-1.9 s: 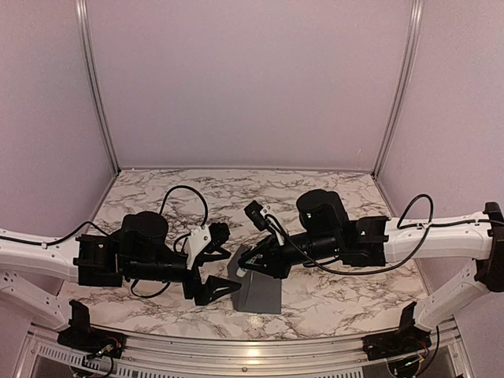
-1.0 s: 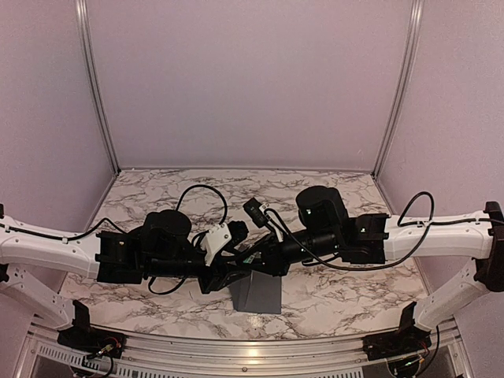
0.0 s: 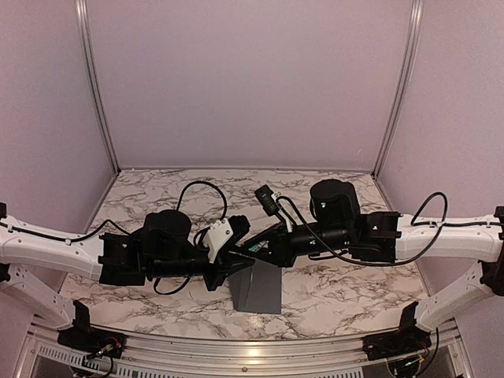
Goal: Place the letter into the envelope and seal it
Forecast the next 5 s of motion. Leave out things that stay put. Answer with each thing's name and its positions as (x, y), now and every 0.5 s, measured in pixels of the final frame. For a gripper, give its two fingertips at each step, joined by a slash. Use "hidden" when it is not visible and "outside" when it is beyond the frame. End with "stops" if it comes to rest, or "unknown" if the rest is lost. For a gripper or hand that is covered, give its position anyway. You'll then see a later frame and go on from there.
green and white glue stick: (254, 250) (252, 248) (246, 237) (246, 237) (246, 239) (246, 240) (248, 249) (251, 255) (251, 249) (255, 240) (255, 237)
robot's left gripper: (250, 256)/(251, 259) (249, 254)/(251, 258) (246, 245)/(248, 250) (246, 245)/(249, 250) (248, 250)/(251, 255) (248, 249)/(250, 254) (250, 260)/(251, 266) (251, 269)/(252, 275) (252, 263)/(254, 268) (257, 248)/(259, 254) (256, 245)/(259, 250)
robot's right gripper: (242, 250)/(244, 248) (238, 249)/(246, 240) (258, 224)/(264, 218) (252, 229)/(254, 228) (252, 236)/(257, 230) (248, 235)/(251, 231) (248, 249)/(248, 245) (251, 263)/(249, 254) (253, 255)/(252, 239) (249, 236)/(253, 230) (246, 239)/(248, 234)

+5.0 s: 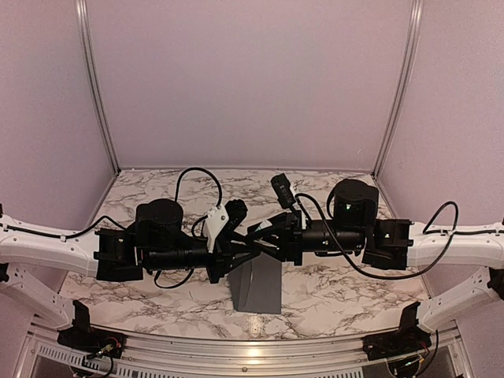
green and white glue stick: (255, 237) (255, 236) (255, 239) (257, 251) (257, 252) (258, 250) (258, 248) (258, 246) (264, 241) (261, 260) (258, 269)
robot's left gripper: (256, 246)/(259, 251) (256, 245)/(258, 250) (256, 247)/(259, 252) (258, 263)/(259, 269) (259, 265)/(259, 271) (259, 261)/(260, 267) (259, 259)/(261, 265) (255, 249)/(262, 273) (227, 266)/(236, 282) (241, 281)/(243, 284) (250, 285)/(252, 287)
robot's right gripper: (246, 240)/(248, 233) (252, 230)/(254, 224) (253, 229)/(254, 226) (260, 250)/(259, 244) (259, 251)/(258, 235) (257, 258)/(258, 243) (253, 253)/(254, 249) (253, 246)/(255, 244) (259, 235)/(262, 233) (255, 257)/(259, 255) (252, 264)/(255, 262)

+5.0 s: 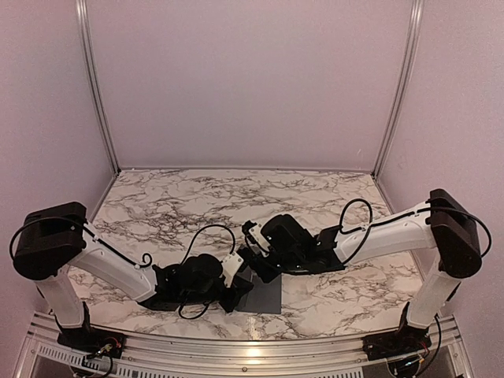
green and white glue stick: (257, 270) (256, 271) (256, 272) (256, 272) (257, 265) (257, 268) (256, 270) (258, 265) (258, 267) (258, 272) (262, 250)
robot's right gripper: (252, 264)/(255, 262) (252, 269)/(255, 267) (250, 269)/(253, 267) (251, 270)/(253, 268) (253, 261)/(256, 259) (252, 265)/(255, 263) (251, 270)/(253, 268) (254, 262)/(257, 260) (253, 263)/(256, 262) (252, 272)/(254, 270) (253, 248)/(256, 246)

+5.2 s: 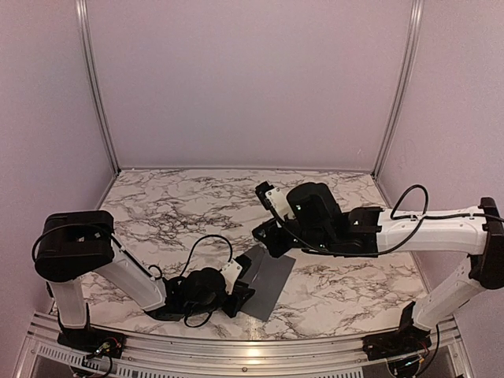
grey envelope: (261, 281) (261, 281) (259, 280) (255, 278) stops
green and white glue stick: (264, 237) (270, 268) (262, 274) (260, 273) (258, 269) (257, 266) (257, 268) (257, 269) (258, 268) (257, 246) (276, 232)
robot's left gripper: (247, 287)/(254, 292) (248, 279)/(256, 287) (246, 295)/(249, 297) (248, 294)/(250, 295) (249, 293)/(250, 294) (248, 293)/(249, 293) (248, 293)/(249, 294) (248, 293)/(249, 294) (248, 293)/(249, 293) (247, 290)/(252, 294) (240, 257)/(258, 270)
robot's right gripper: (256, 232)/(259, 231) (265, 266)/(268, 264) (257, 273)/(260, 272) (255, 271)/(258, 269) (253, 264)/(256, 262) (252, 262)/(255, 260) (247, 274)/(250, 272) (253, 264)/(256, 262) (252, 266)/(255, 264) (250, 245)/(253, 243) (270, 229)/(273, 227)

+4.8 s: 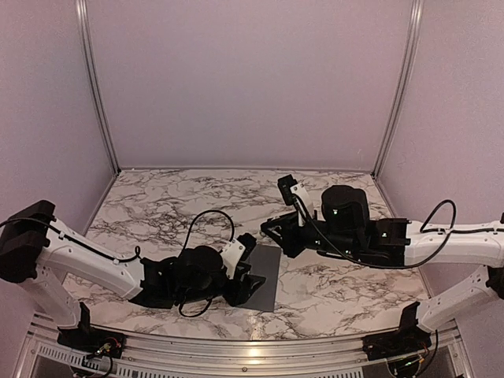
green and white glue stick: (270, 229) (281, 234) (282, 236) (283, 240) (284, 240) (283, 242) (283, 243) (283, 245) (278, 248) (272, 251) (270, 254)
white glue cap: hidden (195, 294) (195, 294) (195, 294) (195, 294) (195, 294) (195, 294) (195, 294) (209, 287) (227, 280) (238, 275)
robot's left gripper: (250, 269)/(264, 281) (210, 255)/(230, 268) (186, 263)/(204, 270) (195, 271)/(207, 276) (196, 275)/(206, 279) (195, 277)/(203, 282) (197, 277)/(205, 281) (200, 277)/(205, 280) (207, 277)/(211, 280) (224, 276)/(227, 280) (236, 276)/(237, 281)
robot's right gripper: (263, 226)/(267, 225) (275, 231)/(278, 229) (277, 235)/(280, 233) (279, 237)/(282, 235) (280, 236)/(284, 234) (279, 240)/(282, 238) (278, 241)/(281, 239) (278, 241)/(281, 239) (274, 244)/(277, 242) (268, 247)/(270, 244) (268, 252)/(269, 250)

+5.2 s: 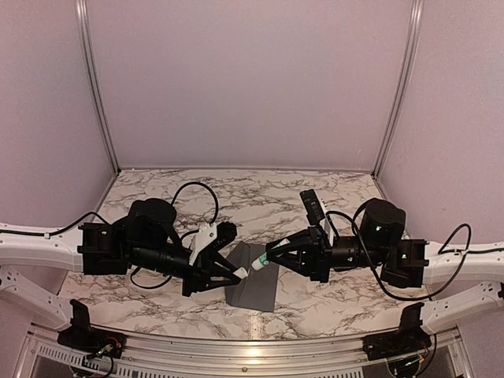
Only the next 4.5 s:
green and white glue stick: (270, 254) (264, 260) (262, 261) (260, 261) (258, 261) (257, 260) (257, 258) (256, 258) (255, 257) (249, 259)
robot's right gripper: (268, 255)/(268, 252) (261, 261)/(261, 258) (258, 263)/(259, 260) (257, 262)/(258, 259) (255, 262)/(256, 259) (254, 262)/(255, 259) (254, 259)/(254, 256) (252, 259)/(252, 256) (251, 259)/(252, 257) (241, 258)/(242, 257)

